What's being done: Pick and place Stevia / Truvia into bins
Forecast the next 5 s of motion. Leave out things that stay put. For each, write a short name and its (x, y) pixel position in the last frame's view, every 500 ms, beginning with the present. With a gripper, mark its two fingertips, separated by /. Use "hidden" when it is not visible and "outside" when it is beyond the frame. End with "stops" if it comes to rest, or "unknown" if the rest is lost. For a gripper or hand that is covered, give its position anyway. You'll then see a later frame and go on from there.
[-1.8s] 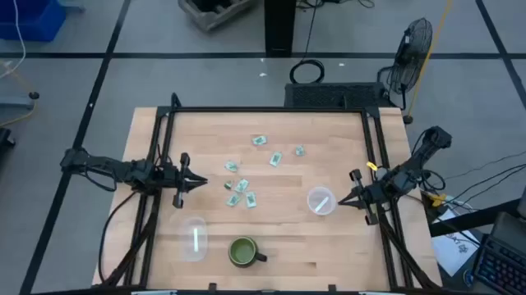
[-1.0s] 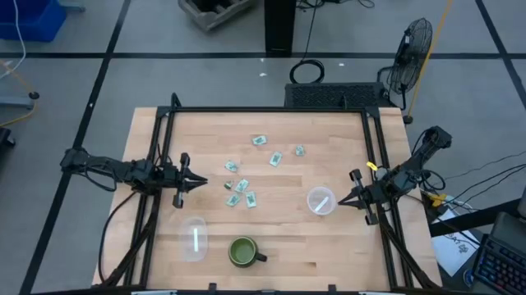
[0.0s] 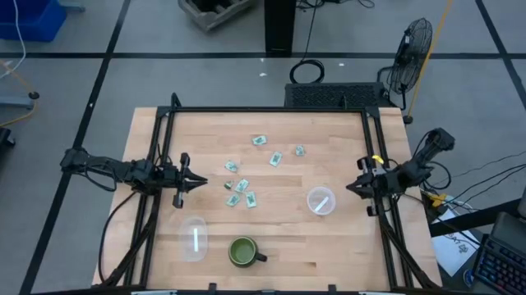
green and white sweetener packet: (300, 151) (300, 151) (300, 151) (300, 151) hidden (299, 152) (299, 152) (301, 158) (308, 181) hidden hidden
robot's right gripper: (346, 189)/(346, 189) (334, 182)/(334, 178) (300, 164)/(303, 151) (294, 146)/(301, 139) (295, 150)/(302, 143) (293, 151)/(297, 146) (296, 150)/(296, 149) (295, 153)/(295, 153) (314, 188)/(314, 188) (320, 201)/(320, 201) (316, 200)/(317, 193)

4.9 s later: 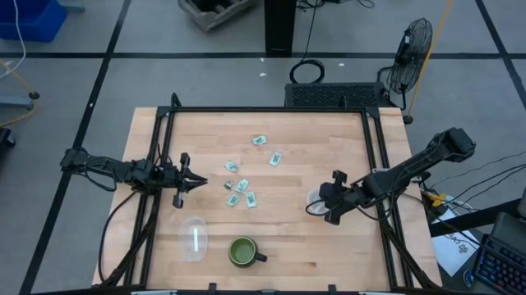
robot's right gripper: (318, 199)/(319, 195) (295, 187)/(297, 177) (279, 164)/(281, 157) (276, 157)/(281, 153) (276, 155)/(282, 151) (274, 159)/(278, 155) (276, 157)/(278, 154) (276, 159)/(277, 158) (275, 160)/(275, 160) (273, 161)/(277, 156) (269, 165)/(274, 160)

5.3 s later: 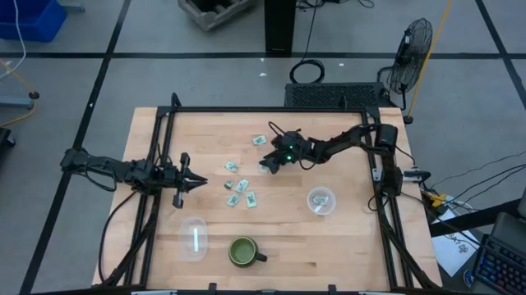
green and white sweetener packet: (265, 166) (261, 176) (270, 184) (287, 191) (304, 198) (317, 203) stops
robot's left gripper: (208, 181)/(207, 183) (208, 181)/(207, 183) (208, 181)/(207, 183) (208, 181)/(207, 183) (208, 181)/(207, 183) (208, 181)/(207, 183) (208, 181)/(207, 183) (204, 172)/(204, 174) (196, 159)/(196, 161) (221, 167)/(222, 171) (230, 159)/(238, 168)
robot's right gripper: (266, 168)/(270, 164) (272, 179)/(273, 177) (272, 180)/(272, 180) (295, 190)/(295, 190) (319, 196)/(319, 196) (317, 197)/(317, 190) (308, 189)/(308, 180) (305, 192)/(306, 183) (304, 190)/(305, 182) (304, 193)/(305, 186) (307, 195)/(307, 188)

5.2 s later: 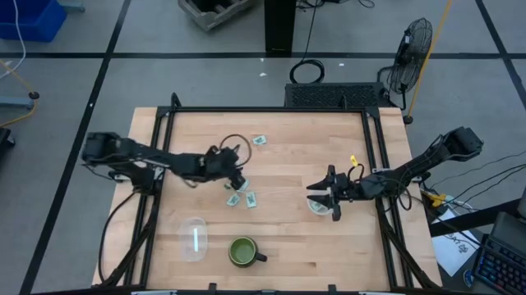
robot's left gripper: (235, 159)/(242, 168) (233, 162)/(240, 171) (228, 158)/(235, 167) (228, 161)/(230, 163) (223, 169)/(223, 169) (206, 213)/(206, 213) (192, 236)/(192, 237) (191, 239)/(192, 241) (200, 219)/(201, 221) (209, 176)/(215, 186) (231, 169)/(234, 180)
robot's right gripper: (307, 195)/(307, 187) (307, 195)/(307, 187) (307, 195)/(307, 187) (307, 195)/(307, 187) (307, 195)/(307, 187) (307, 195)/(307, 188) (307, 195)/(307, 187) (307, 195)/(307, 187) (307, 195)/(307, 187) (306, 189)/(306, 182) (301, 180)/(303, 173)

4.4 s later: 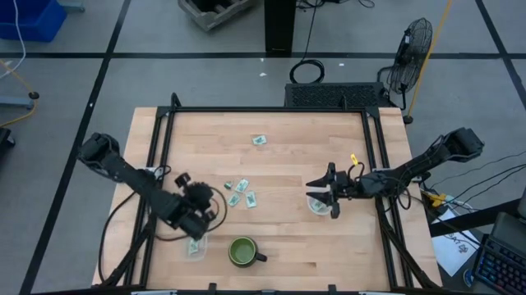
robot's left gripper: (206, 183)/(211, 191) (232, 173)/(235, 185) (225, 174)/(223, 184) (219, 184)/(215, 194) (217, 189)/(213, 199) stops
robot's right gripper: (306, 191)/(306, 183) (304, 181)/(305, 174) (281, 162)/(283, 157) (262, 143)/(266, 140) (264, 139)/(270, 137) (261, 135)/(267, 133) (262, 138)/(268, 138) (263, 139)/(268, 137) (269, 139)/(270, 132) (259, 120)/(262, 113) (252, 126)/(254, 121)

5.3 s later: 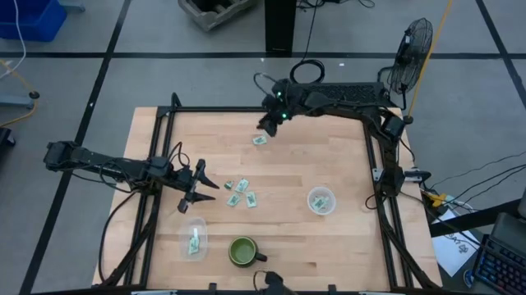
robot's right gripper: (256, 126)/(258, 122) (255, 150)/(256, 143) (254, 143)/(256, 136) (258, 130)/(260, 124) (260, 146)/(261, 139) (262, 139)/(263, 132) (264, 134)/(265, 128) (268, 139)/(268, 134) (262, 140)/(262, 134) (262, 134)/(261, 131) (253, 136)/(253, 136)

